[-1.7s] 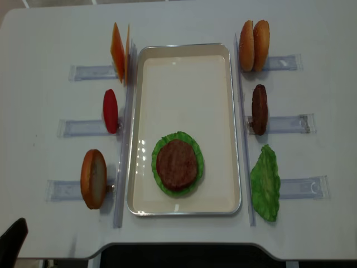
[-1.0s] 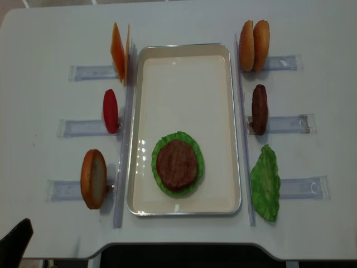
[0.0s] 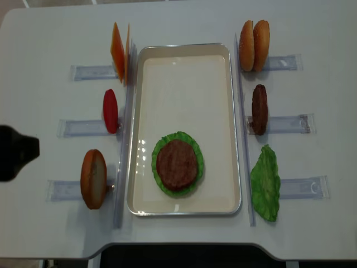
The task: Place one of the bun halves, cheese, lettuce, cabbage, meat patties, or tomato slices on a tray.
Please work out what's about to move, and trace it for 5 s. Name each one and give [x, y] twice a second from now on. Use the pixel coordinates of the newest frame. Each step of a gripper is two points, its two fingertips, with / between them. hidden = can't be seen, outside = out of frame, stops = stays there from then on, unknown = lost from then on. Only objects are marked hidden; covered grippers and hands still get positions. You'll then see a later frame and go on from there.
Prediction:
black robot gripper: [7, 133]/[38, 143] [22, 82]/[52, 86] [36, 31]/[65, 29] outside outside [109, 8]/[134, 7] [111, 14]/[136, 13] [116, 28]/[140, 27] [121, 39]/[142, 39] [124, 47]/[144, 47] [127, 47]/[137, 48]

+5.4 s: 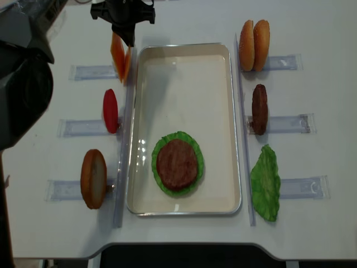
orange cheese slice: [127, 55] [134, 41] [128, 54] [128, 58] [141, 79] [159, 109] [174, 143] [179, 153] [187, 154] [184, 158] [181, 162]
black robot gripper: [129, 46]/[133, 46] [130, 29]/[134, 29] [123, 41]/[127, 41] [123, 45]/[127, 45] [134, 67]/[138, 65] [149, 96]/[153, 94] [165, 132]/[168, 128] [169, 143]/[172, 139] [177, 146]/[180, 142] [175, 150]/[178, 146] [171, 153]/[174, 149]

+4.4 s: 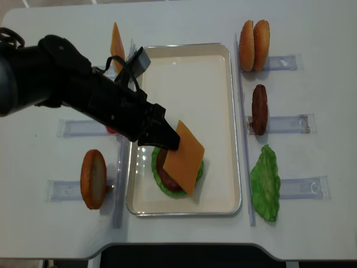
orange cheese slice: [185, 158] [181, 161] [178, 165] [176, 168] [175, 166] stops
black robot gripper: [175, 150]/[178, 146] [172, 153]/[175, 149] [168, 156]/[171, 152] [165, 158]/[167, 154] [160, 156]/[168, 153] [156, 154]/[169, 151] [134, 140]/[155, 138] [89, 116]/[113, 115] [44, 92]/[71, 91] [4, 84]/[34, 81] [0, 144]/[7, 140]

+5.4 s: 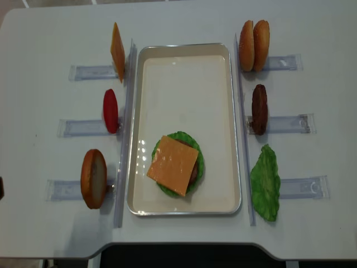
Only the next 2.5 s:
black robot gripper: [0, 190]/[2, 192] [0, 225]/[2, 232] [1, 234]/[28, 237] [6, 229]/[35, 239] [0, 209]/[22, 217] [0, 206]/[14, 214]

